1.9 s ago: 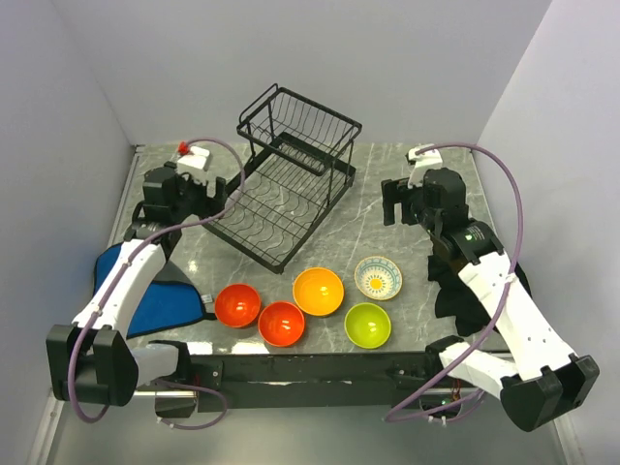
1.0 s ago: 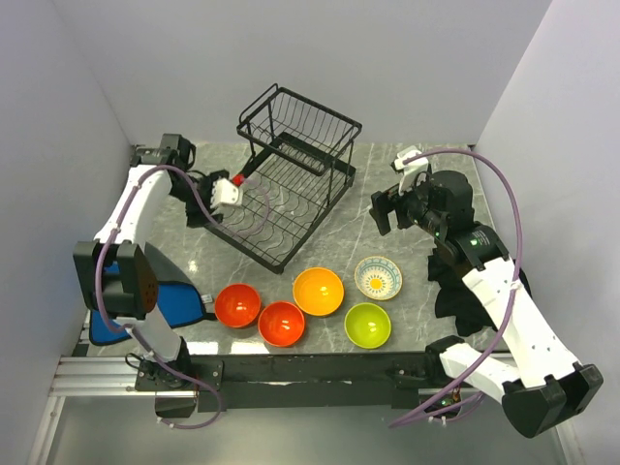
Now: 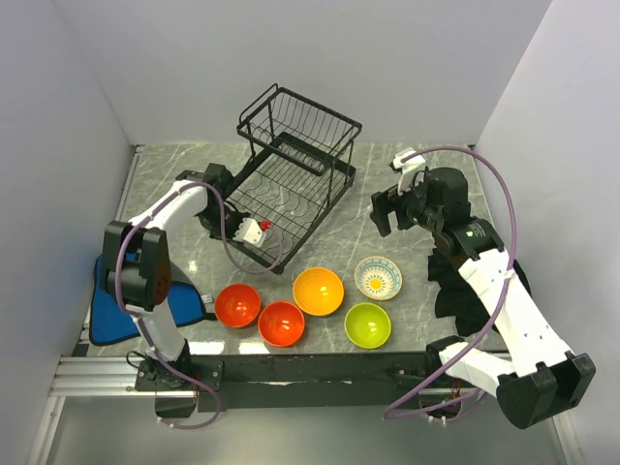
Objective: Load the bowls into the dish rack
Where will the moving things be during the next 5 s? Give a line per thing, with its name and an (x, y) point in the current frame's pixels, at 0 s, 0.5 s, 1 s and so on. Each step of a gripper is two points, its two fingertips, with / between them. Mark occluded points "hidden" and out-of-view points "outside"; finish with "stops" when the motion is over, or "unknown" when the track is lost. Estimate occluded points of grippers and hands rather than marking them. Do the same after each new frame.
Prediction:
black wire dish rack: (287, 180) (292, 180) (302, 177) (311, 175) (314, 169) stops
robot's left gripper: (241, 239)/(237, 245) (250, 250)/(250, 250) (283, 252)/(283, 252) (314, 250)/(314, 250) (317, 242)/(317, 243) (328, 210)/(331, 232) (361, 255)/(365, 274) (388, 280)/(395, 296) (386, 276)/(394, 293) (385, 279)/(392, 296) (383, 279)/(391, 297)
robot's right gripper: (372, 214)/(402, 197) (371, 216)/(401, 198) (372, 220)/(402, 203) (379, 223)/(410, 207) (381, 225)/(412, 211) (404, 213)/(440, 209) (464, 181)/(496, 200) (478, 183)/(507, 205) (476, 183)/(504, 205) (475, 186)/(502, 208) (471, 189)/(498, 211)

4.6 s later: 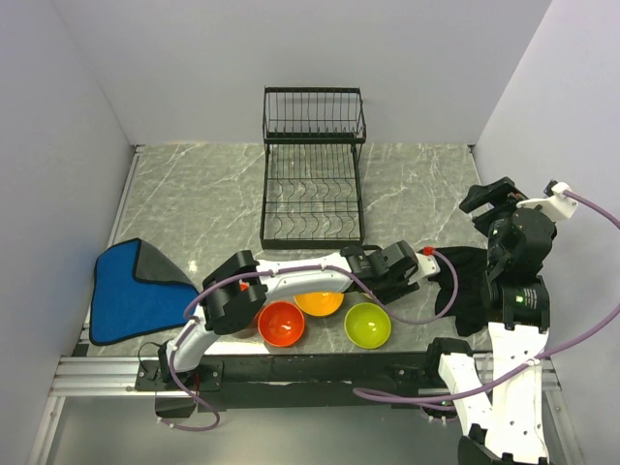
patterned ceramic bowl: hidden hidden hidden hidden (378, 278) (377, 277) hidden (325, 220) (341, 214) (342, 202) (345, 200)
robot's left gripper: (384, 279)/(392, 296) (384, 280)/(391, 298) (385, 284)/(393, 304) (385, 289)/(391, 305) (384, 293)/(389, 306) (387, 298)/(388, 301) (387, 276)/(387, 277) (358, 208)/(358, 208) (341, 212)/(341, 213) (339, 195)/(339, 195) (340, 194)/(341, 194)

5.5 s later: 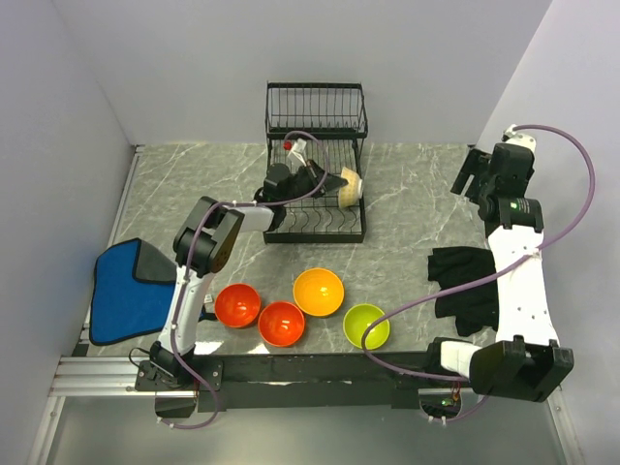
patterned ceramic bowl: (350, 188) (349, 182) (357, 178) (359, 175) (359, 174) (360, 175) (359, 175) stops
robot's left gripper: (345, 181)/(345, 181) (344, 176)/(345, 176) (355, 177)/(355, 177) (355, 175)/(356, 175) (356, 174)/(356, 174) (357, 173)/(357, 173) (353, 175)/(354, 175) (352, 173)/(352, 173) (345, 191)/(352, 189) (336, 197)/(347, 198) (333, 230)/(341, 242)
robot's right gripper: (463, 182)/(497, 194) (449, 182)/(484, 190) (429, 183)/(464, 188) (417, 185)/(452, 187) (406, 187)/(442, 186) (405, 184)/(440, 183) (402, 185)/(438, 183) (393, 187)/(428, 184) (392, 184)/(427, 181) (397, 184)/(434, 182) (409, 203)/(447, 201)

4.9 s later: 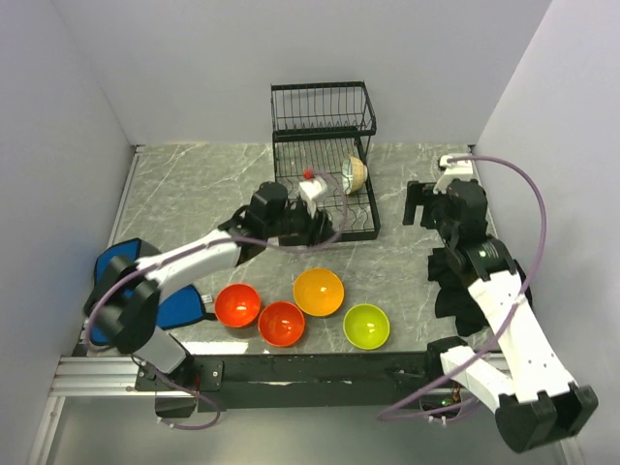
lime green bowl: (366, 326) (366, 326) (366, 326) (366, 326) (369, 307) (356, 229) (342, 197) (342, 189) (340, 190) (337, 183) (334, 178)
robot's left gripper: (332, 225)/(340, 236) (343, 304)/(338, 317) (353, 326)/(345, 338) (353, 338)/(347, 346) (359, 324)/(359, 324) (359, 237)/(359, 237) (344, 195)/(344, 195) (343, 181)/(343, 181) (336, 180)/(337, 180) (327, 174)/(327, 174) (330, 171)/(330, 170)
robot's right gripper: (408, 202)/(446, 201) (429, 193)/(465, 200) (434, 191)/(470, 200) (433, 191)/(468, 201) (437, 189)/(472, 199) (440, 175)/(476, 185) (442, 174)/(477, 184) (447, 178)/(484, 187) (449, 179)/(487, 186) (438, 180)/(475, 184) (415, 182)/(452, 180)

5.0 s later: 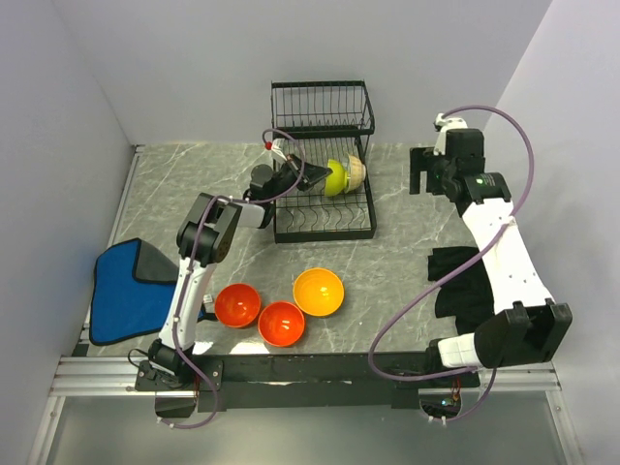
robot's left gripper: (330, 171)/(330, 170) (327, 171)/(327, 170) (325, 172)/(326, 172) (316, 174)/(318, 172) (315, 176)/(318, 173) (296, 187)/(301, 188) (267, 248)/(269, 260) (233, 302)/(233, 317) (230, 317)/(230, 329) (230, 311)/(231, 320) (232, 318)/(232, 325)
robot's right gripper: (415, 182)/(452, 180) (403, 183)/(439, 178) (402, 183)/(438, 177) (401, 183)/(437, 177) (394, 182)/(429, 176) (394, 183)/(429, 177) (401, 208)/(437, 198) (404, 211)/(441, 199) (406, 213)/(444, 202) (409, 217)/(447, 206) (412, 217)/(451, 207)

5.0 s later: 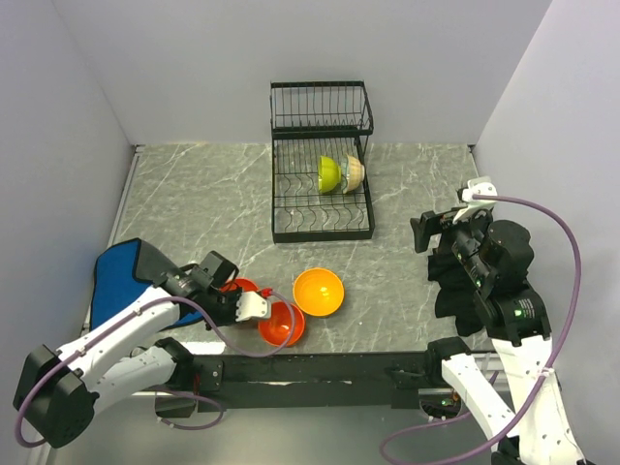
red-orange bowl: (238, 299) (235, 290) (244, 245) (279, 175) (302, 181) (311, 181) (311, 180) (310, 181) (308, 178) stops
robot's left gripper: (232, 319)/(232, 325) (229, 318)/(229, 318) (244, 253)/(244, 253) (285, 187)/(285, 187) (306, 189)/(306, 189) (310, 182)/(310, 182) (310, 180)/(310, 180) (308, 182)/(308, 182) (307, 179)/(307, 179) (302, 177)/(303, 177) (299, 180)/(302, 180)
robot's right gripper: (412, 217)/(451, 207) (412, 216)/(451, 206) (406, 198)/(443, 189) (410, 189)/(446, 183) (413, 182)/(450, 177) (411, 186)/(447, 181) (410, 181)/(446, 176) (409, 181)/(445, 176) (402, 179)/(437, 171) (387, 180)/(420, 169) (388, 179)/(422, 168)

